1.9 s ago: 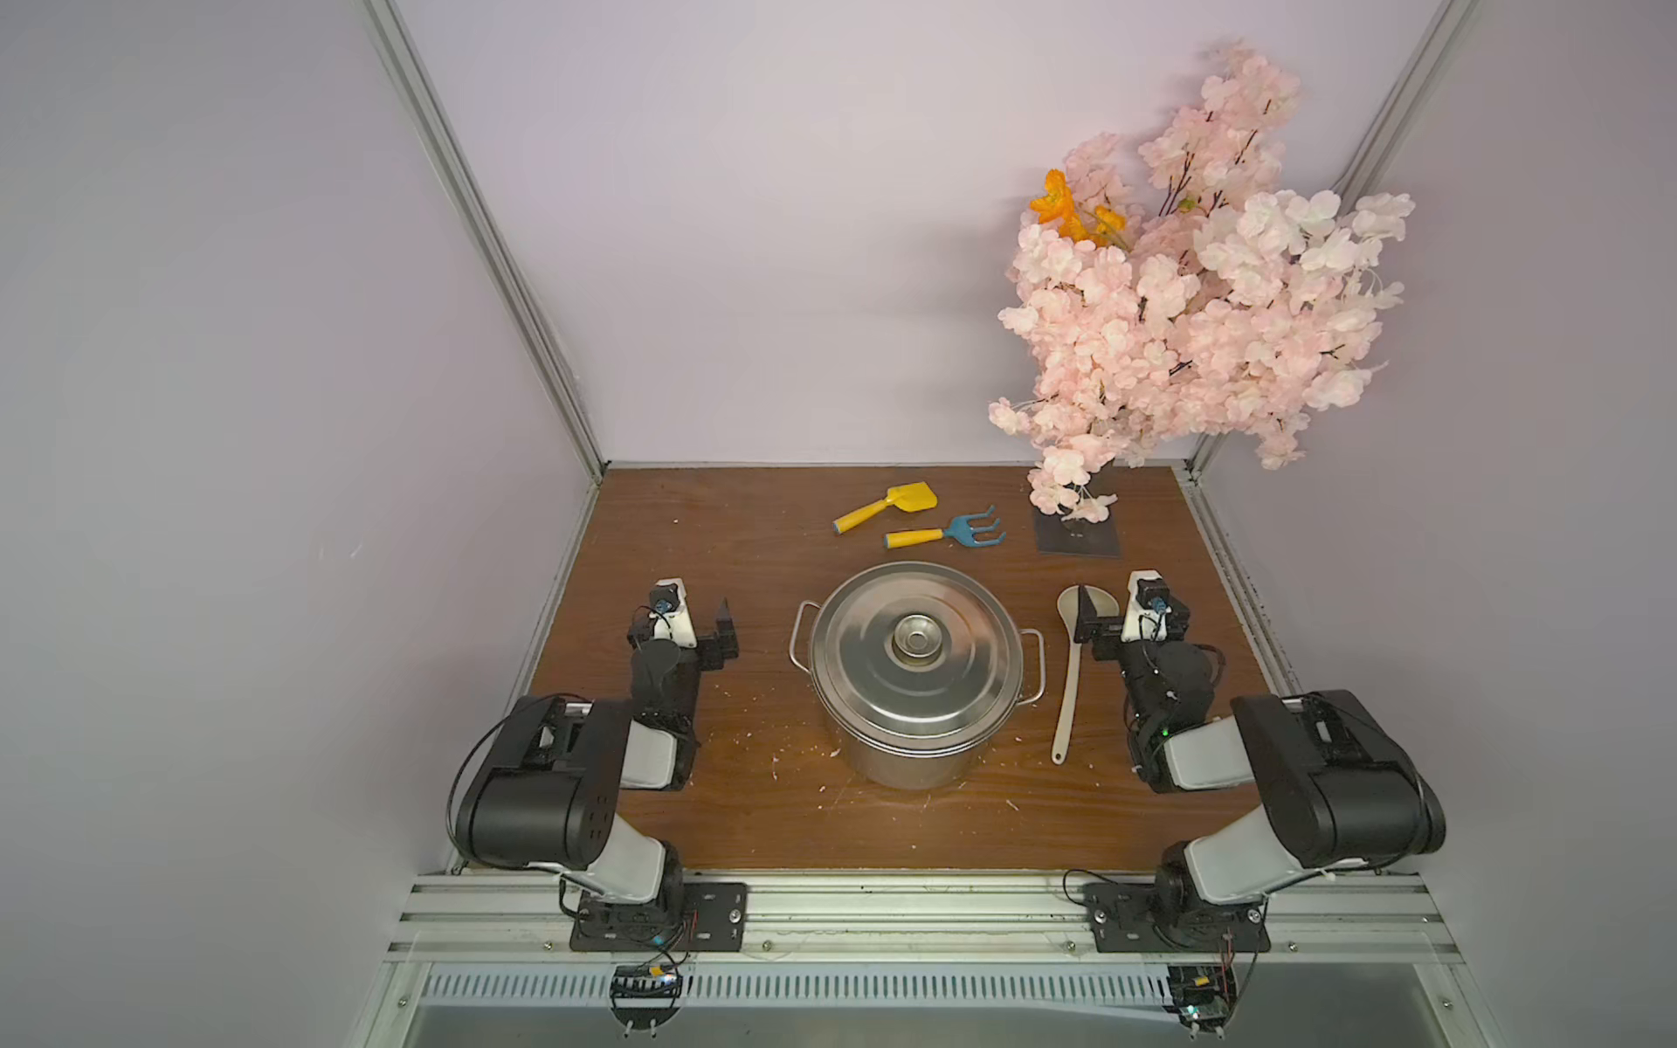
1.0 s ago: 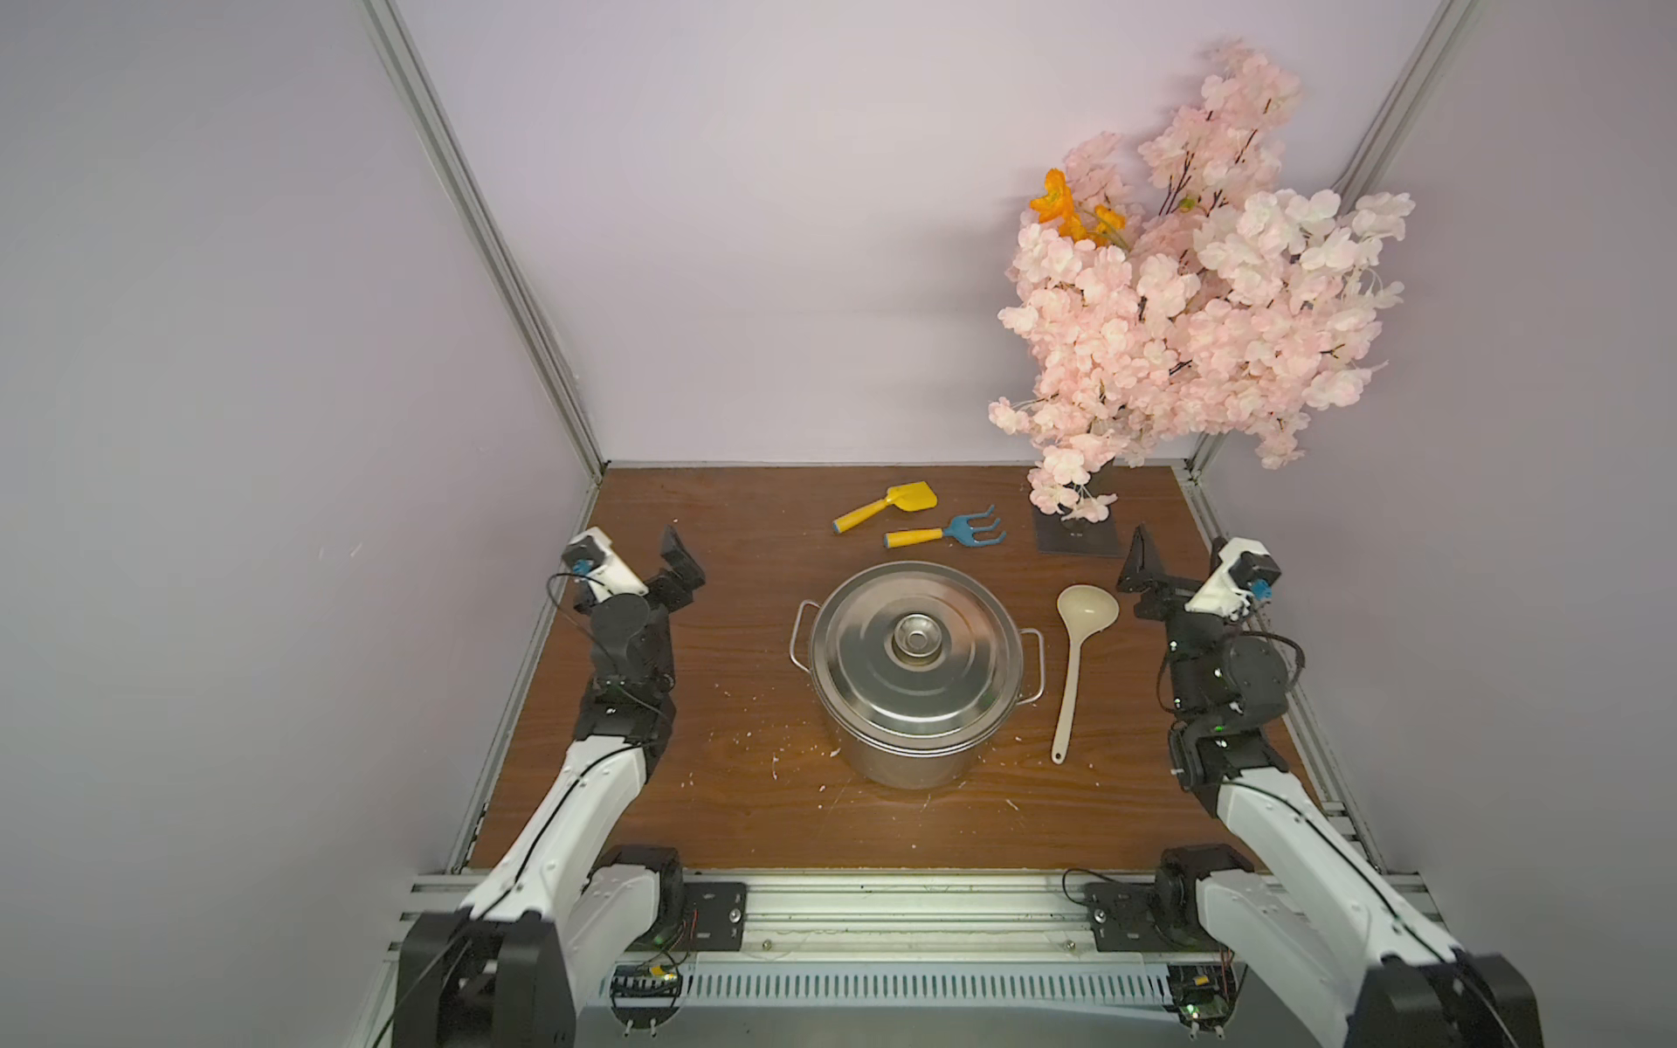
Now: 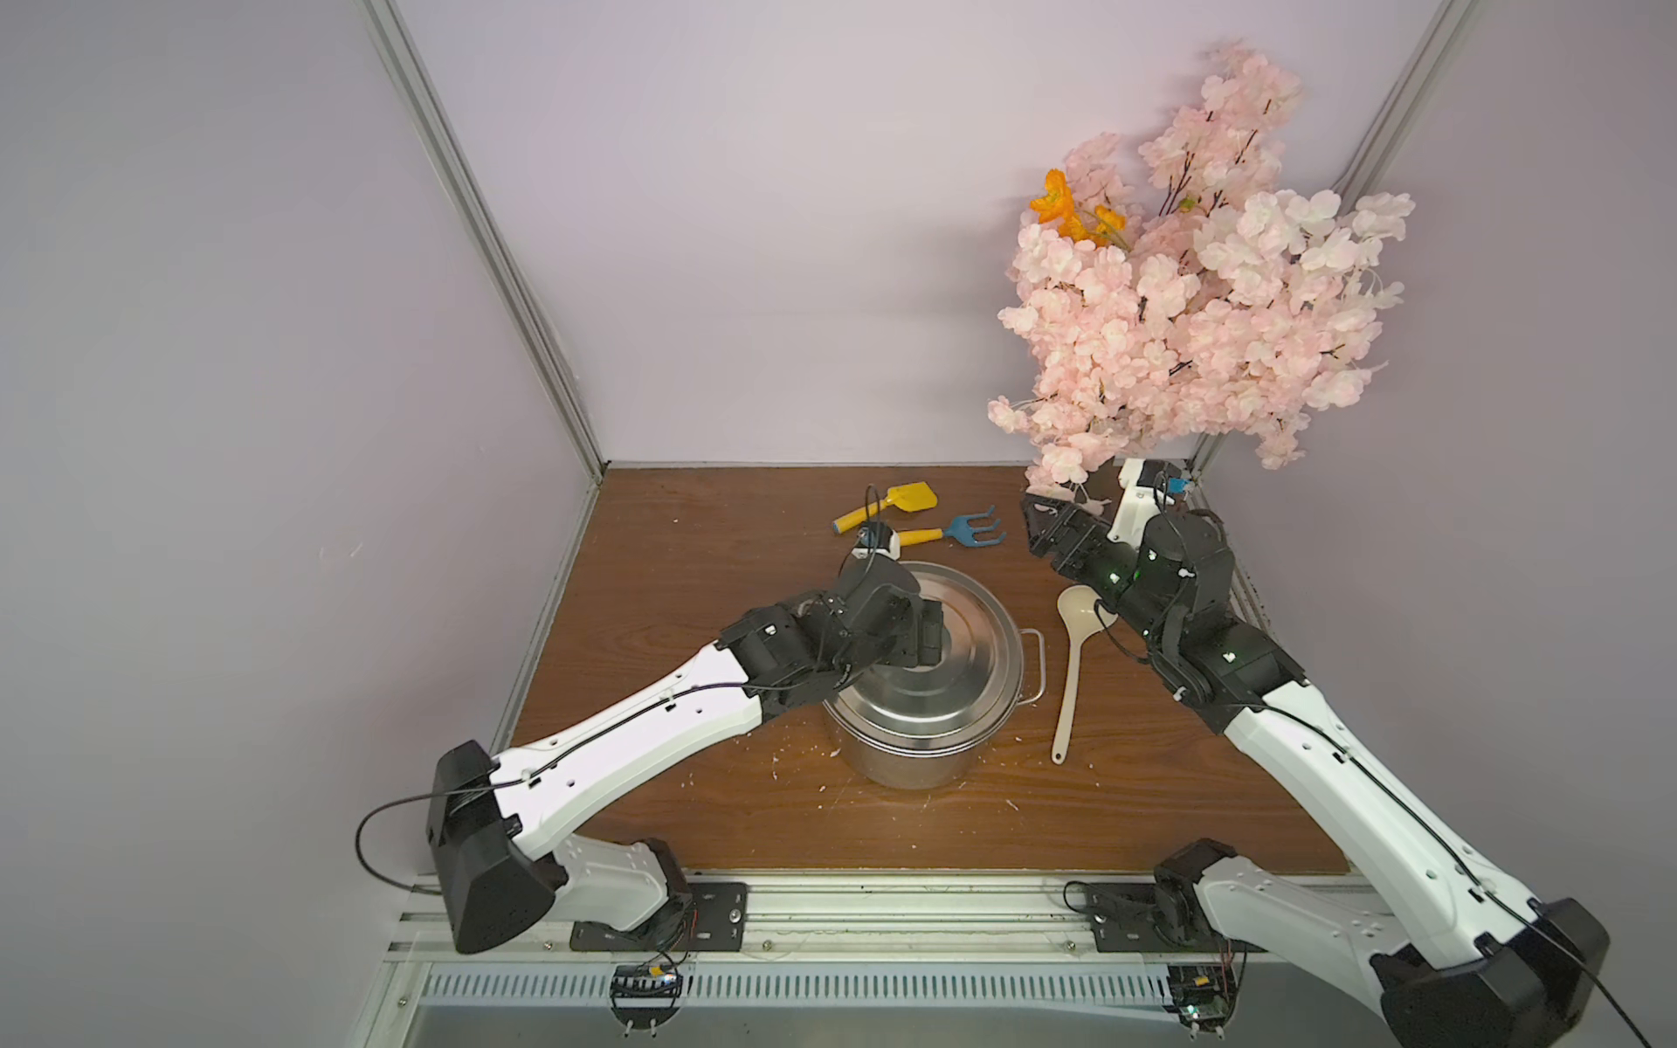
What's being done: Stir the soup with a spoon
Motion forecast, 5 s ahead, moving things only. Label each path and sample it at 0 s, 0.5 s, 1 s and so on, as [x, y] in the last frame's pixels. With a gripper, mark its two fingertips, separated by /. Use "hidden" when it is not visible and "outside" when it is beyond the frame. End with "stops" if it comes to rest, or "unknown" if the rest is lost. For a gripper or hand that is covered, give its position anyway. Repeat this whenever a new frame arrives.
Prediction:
steel pot lid: [914, 652] [914, 652] [914, 652] [914, 650] [889, 608] [704, 550] [658, 576] [659, 609] stops
left gripper: [907, 652]/[941, 621] [917, 660]/[967, 631] [914, 642]/[935, 634] [914, 637]/[935, 629] [884, 593]/[905, 585] [694, 535]/[715, 529] [647, 565]/[668, 560] [647, 599]/[668, 594] [643, 622]/[683, 600] [638, 593]/[695, 566] [685, 580]/[734, 555]
right gripper: [1024, 500]/[1077, 506] [1027, 542]/[1072, 545] [1030, 550]/[1074, 553] [1035, 553]/[1077, 558] [1037, 560]/[1079, 565] [1042, 583]/[1084, 591] [1063, 605]/[1105, 613] [1071, 638]/[1108, 637] [1065, 663]/[1104, 654] [1058, 687]/[1095, 672] [1057, 691]/[1088, 679]

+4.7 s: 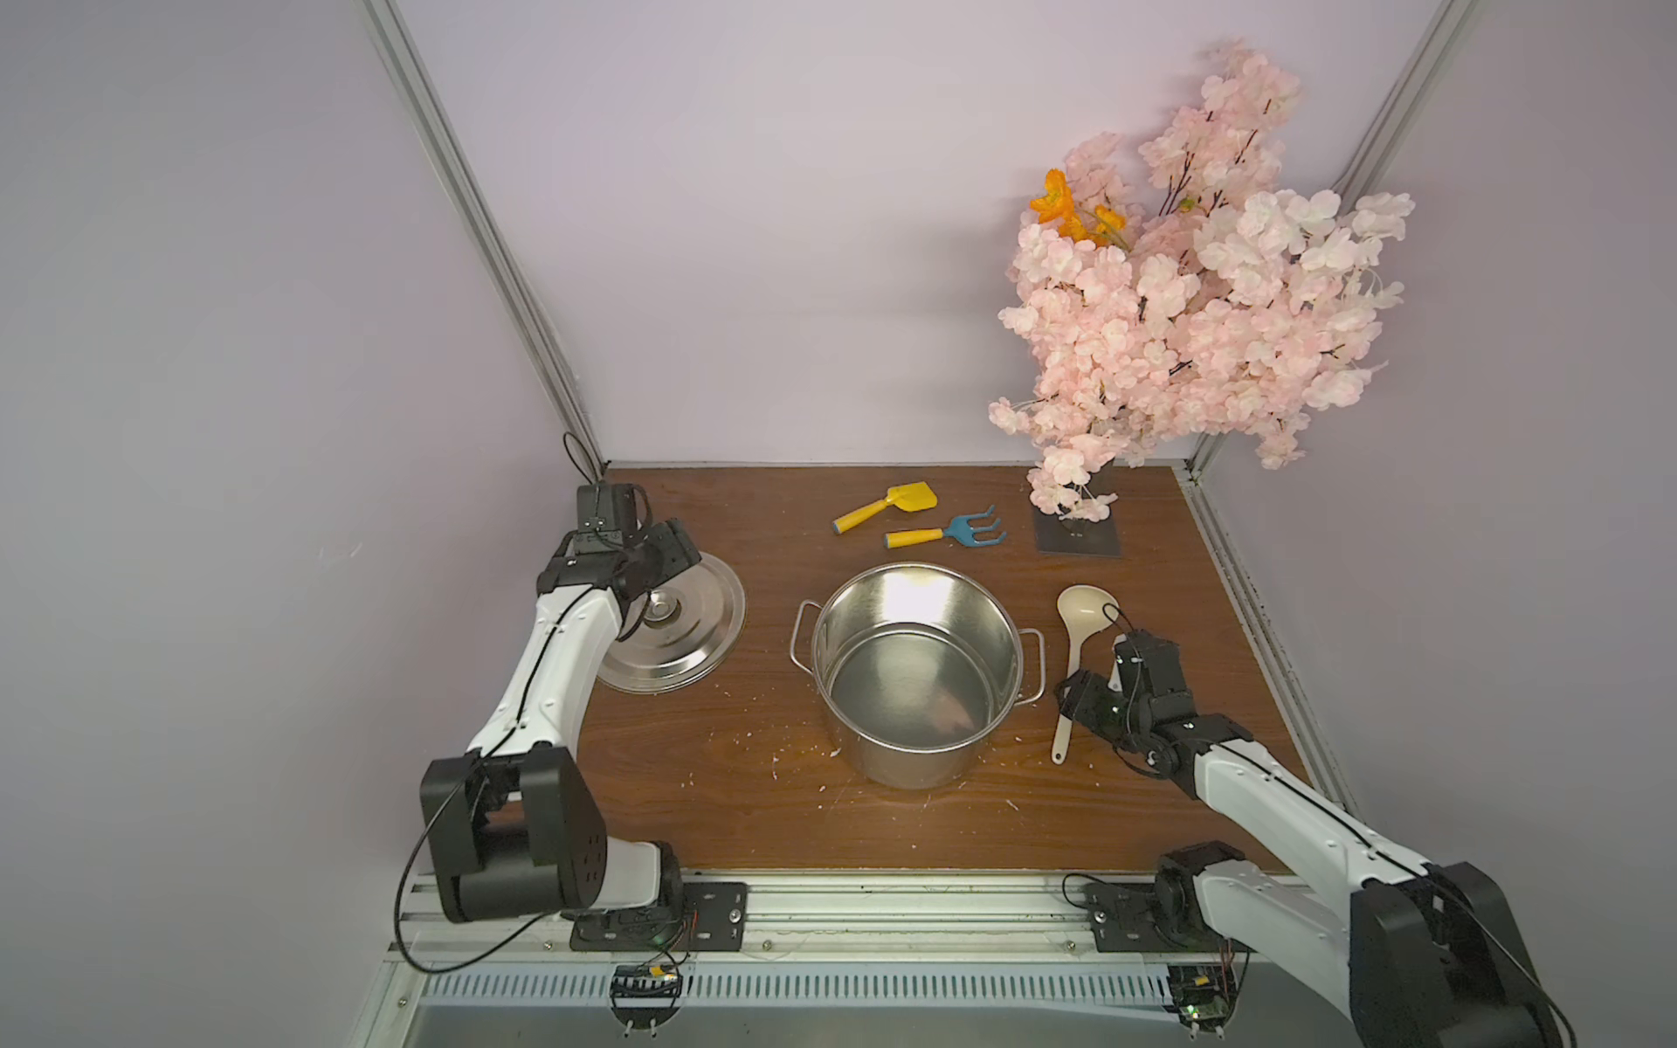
cream ladle spoon: [1077, 655] [1075, 652] [1073, 648] [1080, 645] [1097, 594] [1116, 552] [1087, 509] [989, 525] [907, 541] [907, 532] [846, 534]
left gripper: [637, 579]/[697, 555] [709, 580]/[753, 555] [781, 581]/[808, 555] [825, 579]/[846, 553] [865, 595]/[886, 566] [924, 613]/[946, 583] [959, 601]/[988, 574] [936, 586]/[959, 564] [915, 573]/[932, 555] [917, 566]/[930, 555] [867, 566]/[880, 548]
right gripper: [1056, 692]/[1093, 679] [1057, 691]/[1085, 680] [1058, 690]/[1077, 681] [1064, 686]/[1080, 679] [1079, 640]/[1094, 637] [1091, 612]/[1106, 606] [1068, 581]/[1081, 573] [983, 596]/[996, 588] [911, 610]/[925, 601] [907, 605]/[922, 593] [914, 650]/[925, 626]

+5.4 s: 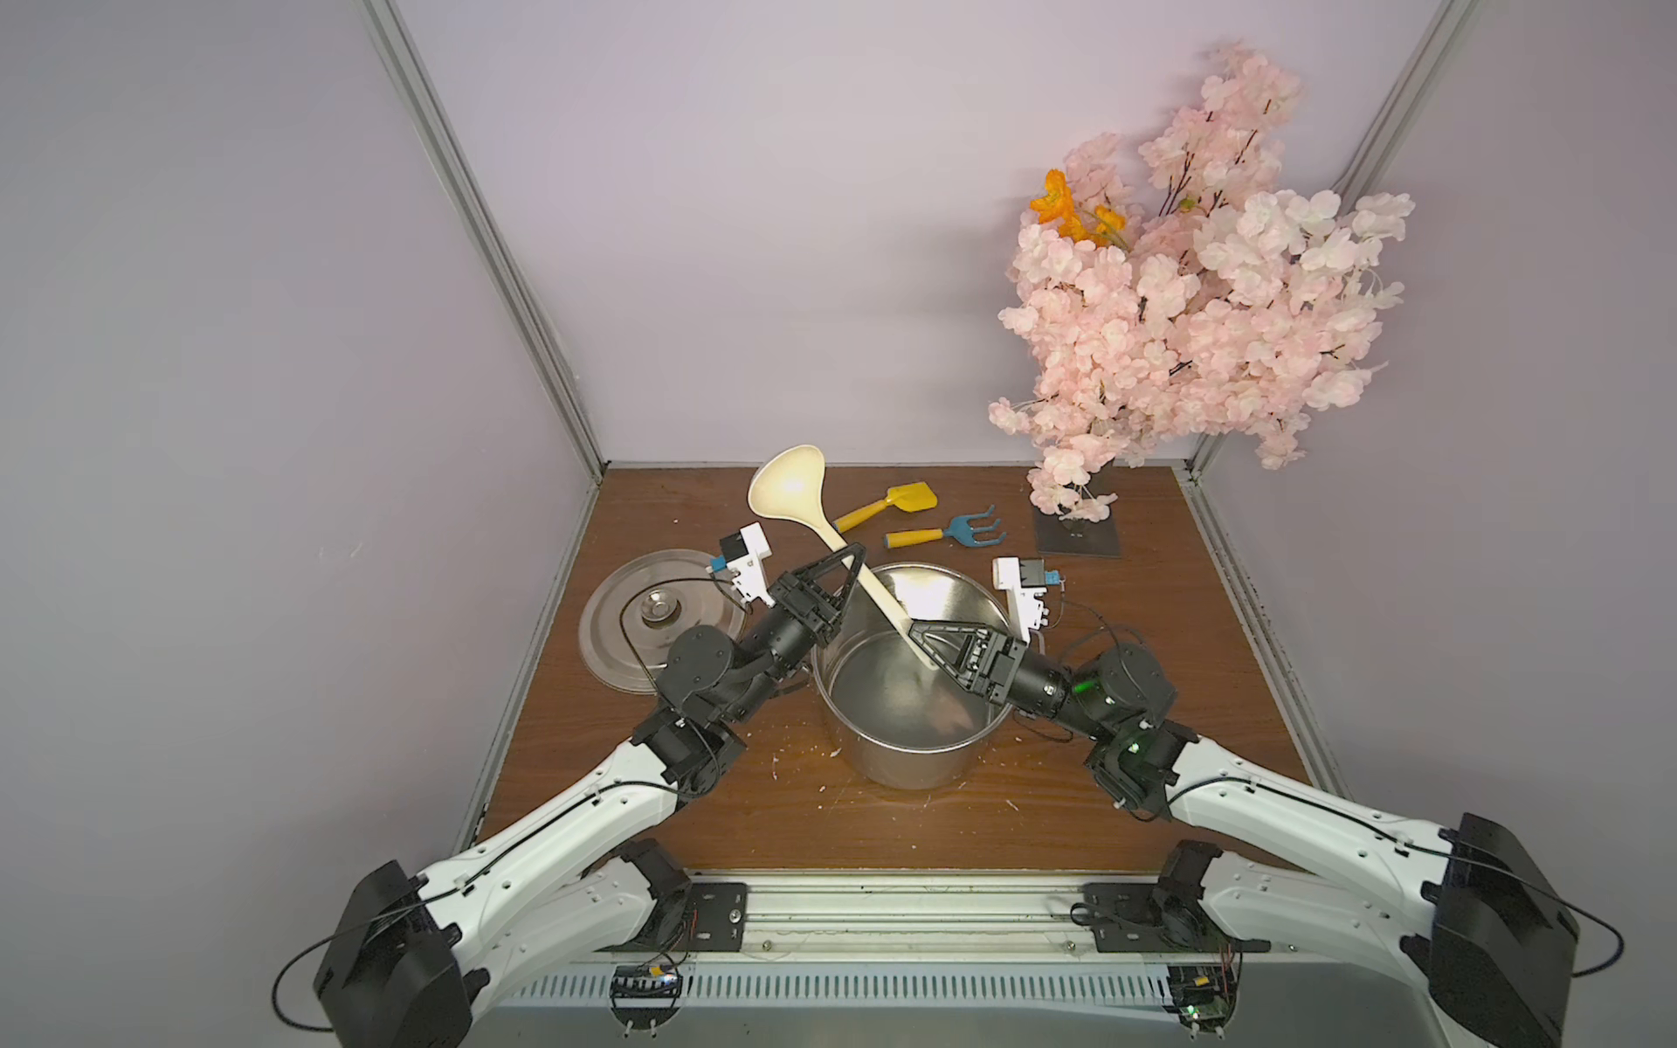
cream ladle spoon: [828, 534] [823, 534] [826, 533] [905, 508] [920, 548] [951, 647] [940, 662] [915, 693] [960, 662] [927, 663] [919, 692]
left gripper: [854, 561]/[865, 545] [849, 561]/[859, 545] [849, 567]/[859, 548] [841, 578]/[848, 549] [794, 603]/[797, 571] [807, 645]/[810, 613] [807, 640]/[808, 624] stops
right gripper: [909, 637]/[917, 621] [896, 623]/[906, 616] [898, 619]/[908, 611] [958, 590]/[971, 582] [985, 592]/[996, 584] [1014, 671]/[1022, 663] [986, 675]/[994, 665] [955, 701]/[963, 691] [982, 674]/[990, 663] [949, 671]/[957, 660] [947, 702]/[954, 691]

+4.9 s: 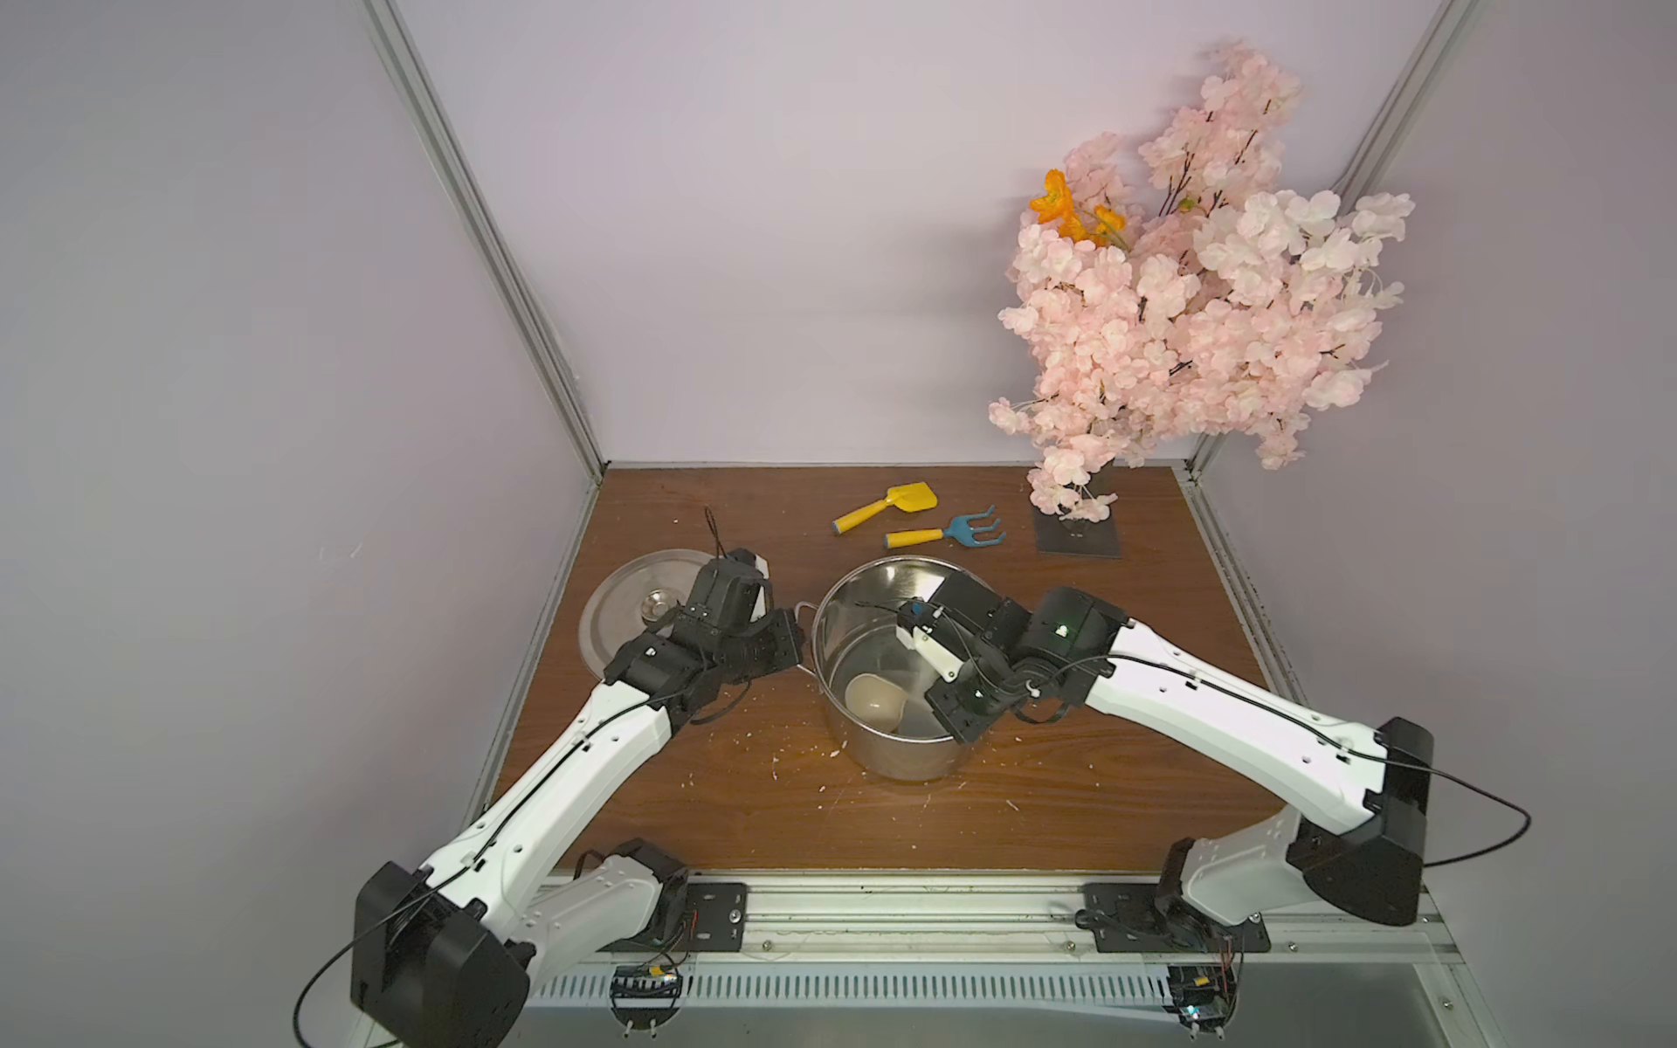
cream ladle spoon: [904, 707] [948, 653] [899, 680] [959, 679] [899, 647] [938, 686] [926, 636] [897, 708] [924, 655] [883, 673] [941, 663]
right gripper: [935, 715]/[943, 705] [964, 665]/[972, 654] [919, 687]/[926, 676] [975, 691]/[982, 681] [915, 655]/[922, 645] [956, 696]/[964, 686] [945, 649]/[953, 639] [927, 719]/[935, 709] [948, 666]/[956, 655] [906, 681]/[914, 671] [961, 677]/[968, 666]

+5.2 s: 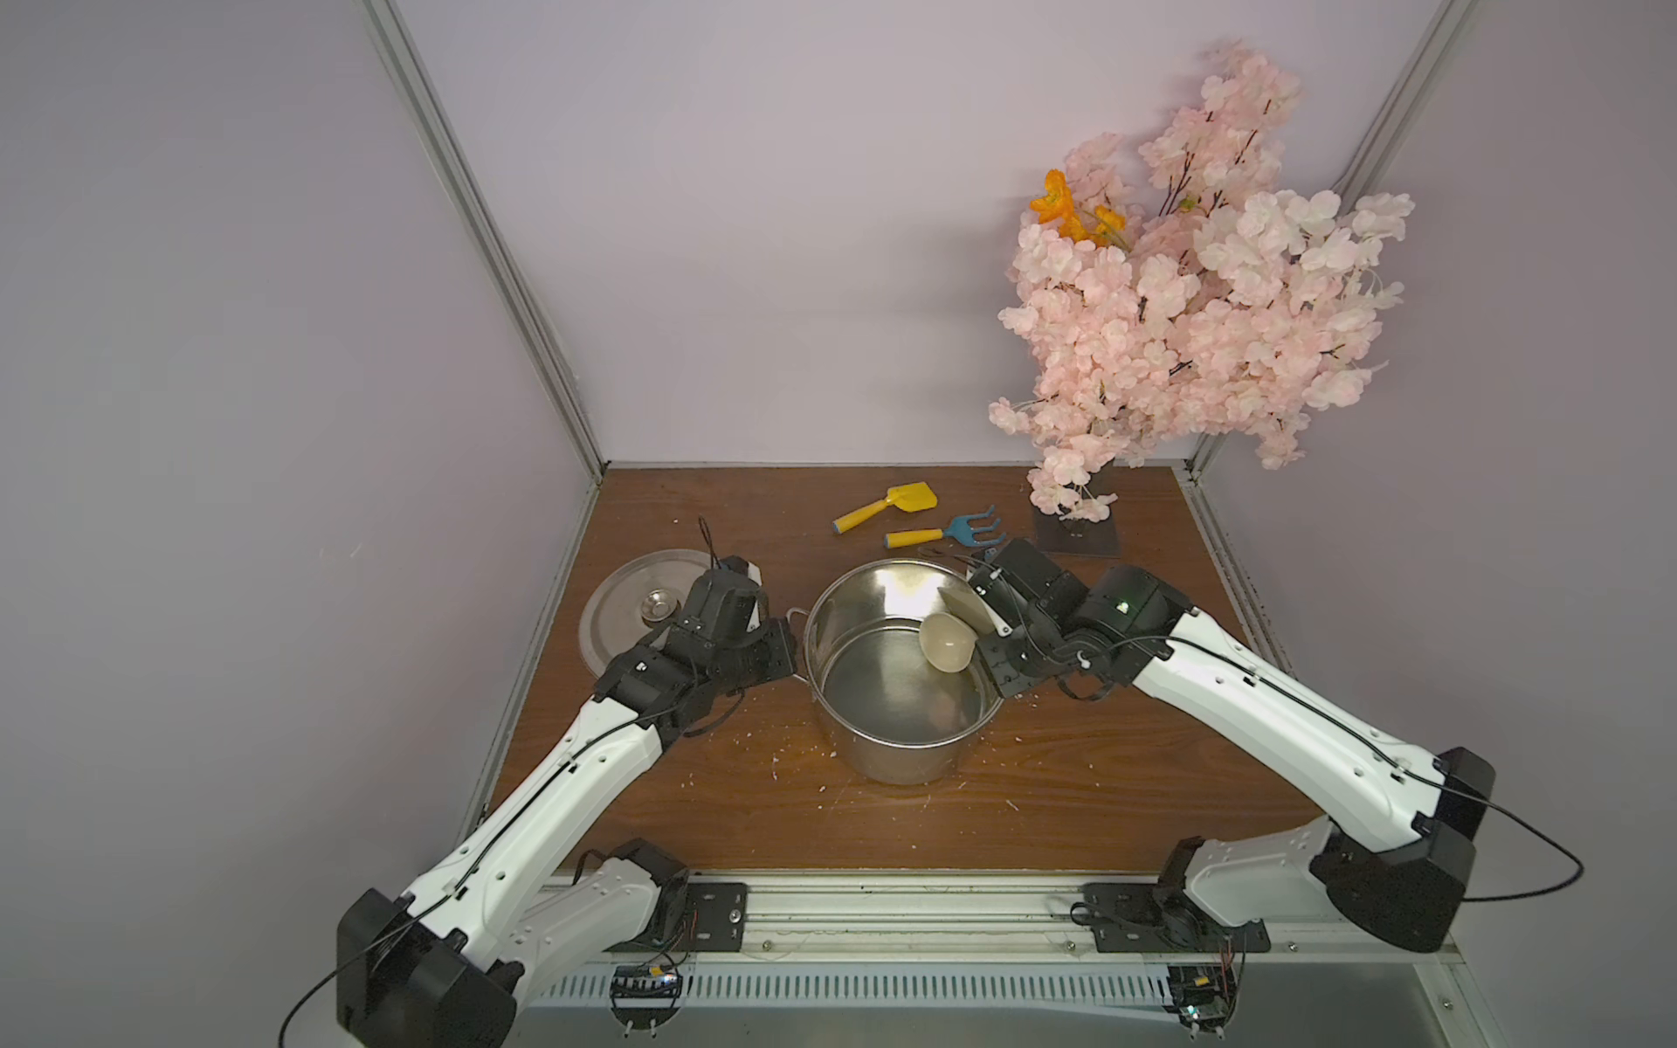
cream ladle spoon: [972, 655] [931, 658] [950, 686] [921, 672] [894, 681] [933, 646] [920, 685] [918, 683] [892, 680] [935, 681] [914, 652]
right gripper: [990, 671]/[998, 660] [952, 669]/[960, 659] [974, 701]/[982, 690] [946, 682]/[954, 672] [923, 689]/[931, 679] [957, 657]/[965, 646] [955, 696]/[963, 685] [949, 693]/[956, 683] [921, 687]/[929, 676] [962, 694]/[970, 683] [939, 663]/[947, 652]

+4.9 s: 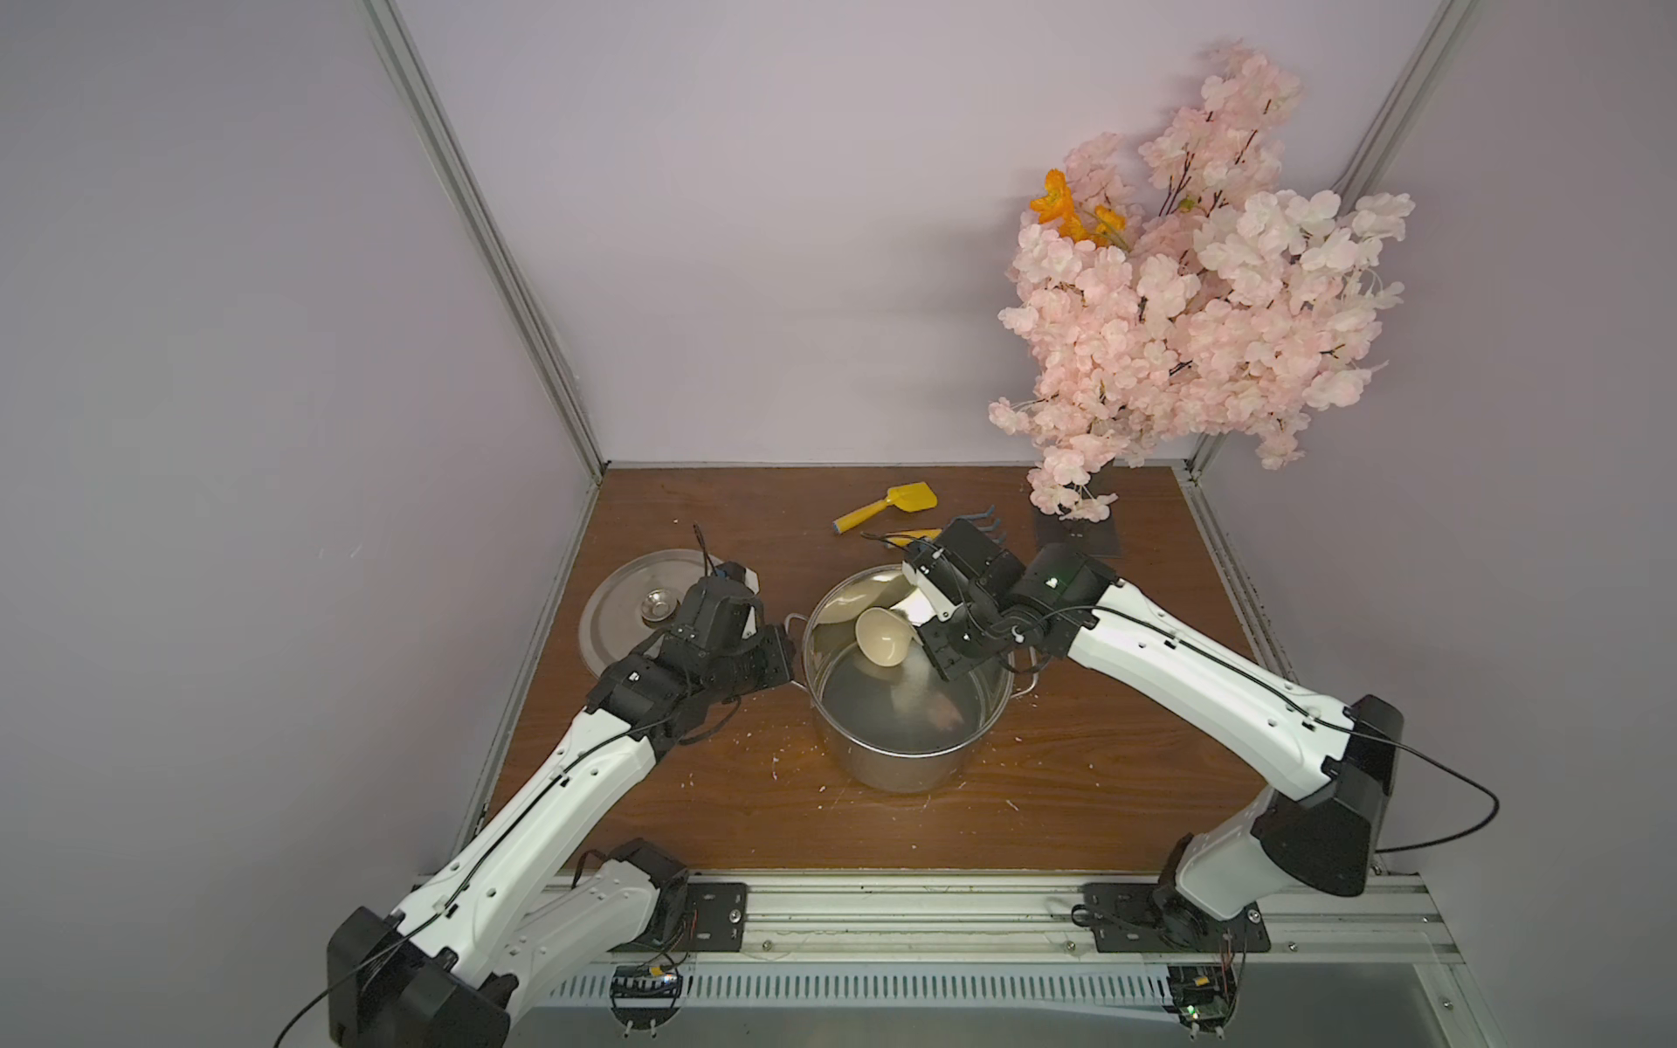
cream ladle spoon: [909, 642] [932, 693] [933, 646] [918, 672] [953, 678] [899, 697] [969, 663] [875, 684] [915, 668] [982, 621] [1098, 587]
left gripper: [789, 658]/[789, 645] [789, 658]/[789, 645] [789, 658]/[789, 645] [789, 658]/[789, 645] [789, 658]/[789, 645] [789, 658]/[789, 645] [789, 658]/[789, 645] [789, 658]/[789, 645] [799, 654]/[806, 623] [807, 635]/[814, 596] [799, 621]/[807, 582]
right gripper: [933, 652]/[941, 642] [963, 703]/[971, 693] [957, 654]/[965, 644] [946, 683]/[954, 673] [981, 692]/[989, 681] [930, 705]/[938, 694] [990, 676]/[998, 665] [904, 692]/[912, 681] [961, 692]/[969, 681] [1040, 672]/[1051, 662] [1135, 665]/[1150, 655]

